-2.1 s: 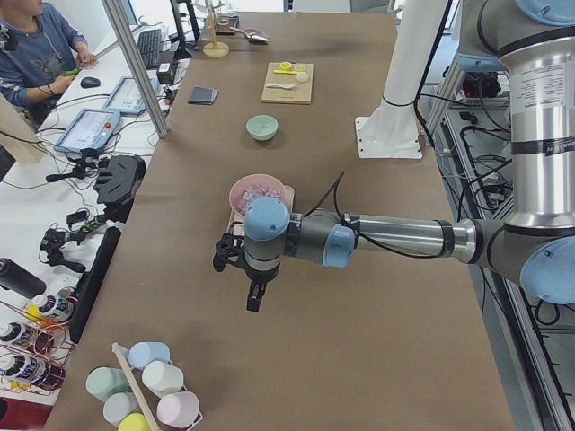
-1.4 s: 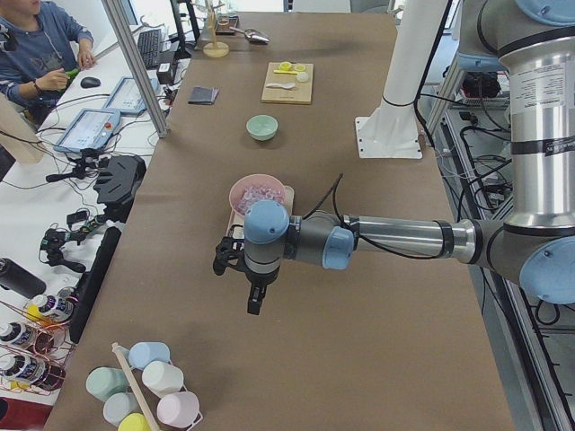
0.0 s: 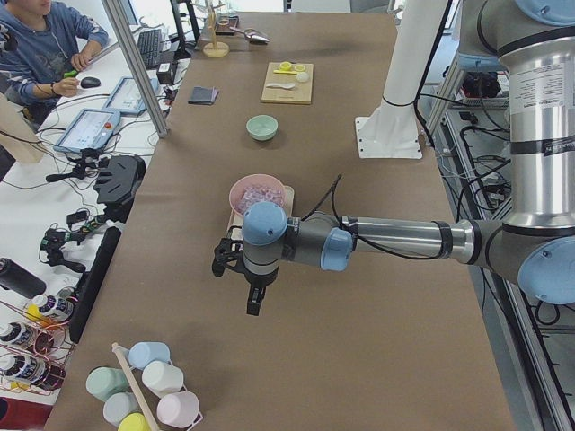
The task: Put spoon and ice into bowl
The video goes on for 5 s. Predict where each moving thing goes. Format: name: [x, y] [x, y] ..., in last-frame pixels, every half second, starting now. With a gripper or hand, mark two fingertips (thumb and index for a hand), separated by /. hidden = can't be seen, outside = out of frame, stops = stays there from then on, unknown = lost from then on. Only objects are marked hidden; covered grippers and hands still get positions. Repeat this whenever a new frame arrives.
robot's left gripper: [255, 309]/[263, 278] [251, 306]/[261, 275] [244, 297]/[254, 267] [242, 291]/[251, 261] [239, 270]/[244, 241] [236, 250]/[239, 223] [236, 241]/[238, 215] [236, 241]/[238, 214] [237, 243]/[239, 216] [237, 242]/[239, 216] [240, 234]/[240, 208]
robot's right gripper: [291, 6]/outside [290, 6]/outside [288, 12]/[288, 5] [282, 26]/[282, 19] [280, 48]/[282, 41] [279, 67]/[281, 60] [282, 81]/[283, 73] [280, 86]/[281, 78] [280, 86]/[281, 81] [279, 84]/[279, 84] [273, 86]/[273, 85]

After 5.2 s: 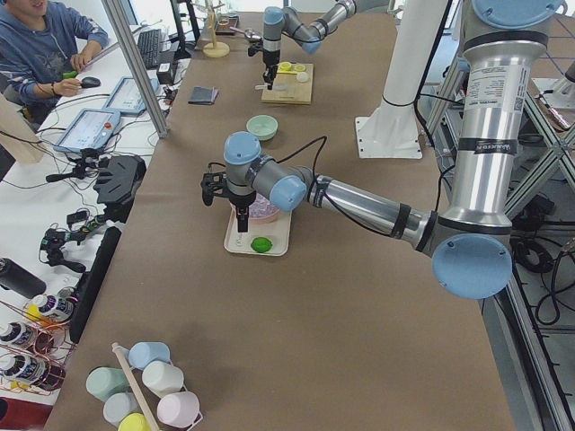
white spoon: [271, 87] [261, 98] [251, 108] [253, 119] [254, 124] stops
robot's left gripper: [244, 227]/[244, 202] [254, 213]/[252, 190] [266, 203]/[262, 181] [275, 200]/[269, 179] [274, 201]/[268, 180] [270, 203]/[264, 184] [273, 206]/[267, 189] [272, 206]/[267, 191] stops
robot's right gripper: [269, 89]/[269, 89] [259, 102]/[260, 102] [251, 110]/[252, 110] [249, 114]/[253, 113] [245, 111]/[258, 108] [250, 88]/[263, 84] [256, 72]/[267, 67] [257, 70]/[267, 65] [258, 69]/[268, 64] [260, 62]/[269, 57] [264, 39]/[271, 34]

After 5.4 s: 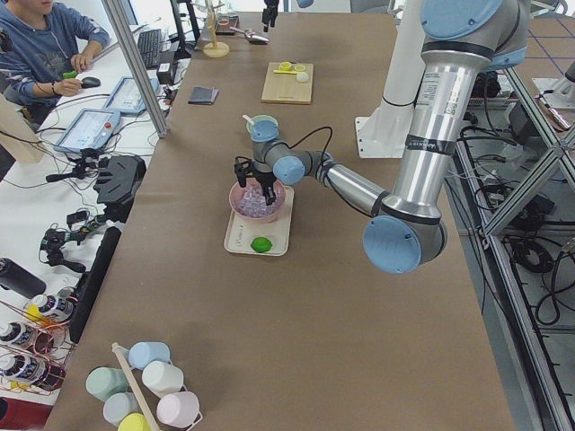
clear ice cube: [270, 201] [270, 185] [269, 169] [266, 149] [262, 126] [262, 124] [263, 130] [263, 133] hidden hidden hidden
hand on the right: [72, 64]/[77, 71] [72, 64]/[77, 71] [72, 64]/[77, 71] [72, 64]/[77, 71] [72, 64]/[77, 71] [71, 62]/[78, 69] [71, 59]/[78, 65] [61, 50]/[67, 54] [43, 33]/[44, 32] [30, 21]/[27, 17] [38, 29]/[35, 24]
robot's left gripper: [269, 204]/[266, 196] [269, 202]/[267, 196] [270, 179]/[268, 173] [267, 142]/[265, 137] [261, 124]/[259, 119] [264, 124]/[259, 111] [257, 140]/[257, 125] [244, 163]/[251, 147] [215, 209]/[231, 191] [212, 261]/[231, 237] [249, 296]/[264, 268]
robot's right gripper: [268, 28]/[273, 23] [268, 26]/[274, 21] [270, 21]/[274, 16] [279, 10]/[281, 4] [288, 8]/[290, 1] [290, 8]/[291, 1] [289, 8]/[290, 1] [289, 8]/[289, 1] [285, 9]/[285, 2] [280, 10]/[279, 3] [282, 6]/outside

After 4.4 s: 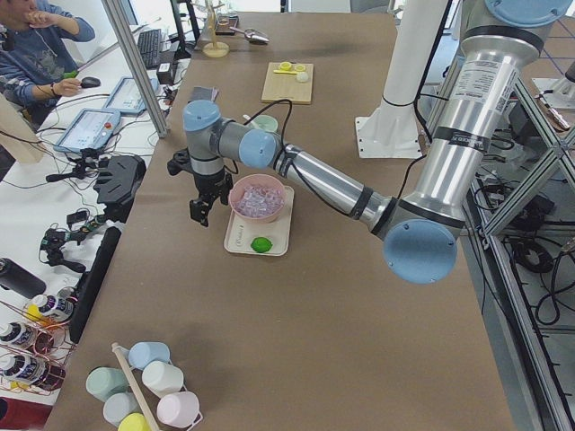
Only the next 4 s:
hand on the right: [29, 20]/[25, 15] [37, 27]/[34, 23] [45, 35]/[42, 30] [53, 43]/[52, 40] [62, 53]/[63, 54] [70, 63]/[74, 69] [72, 66]/[76, 72] stops
robot's left gripper: [208, 252]/[228, 230] [244, 291]/[260, 264] [260, 305]/[273, 276] [260, 311]/[272, 281] [263, 316]/[274, 285] [264, 324]/[275, 292] [261, 326]/[272, 295] [256, 318]/[268, 287] [269, 312]/[279, 279]

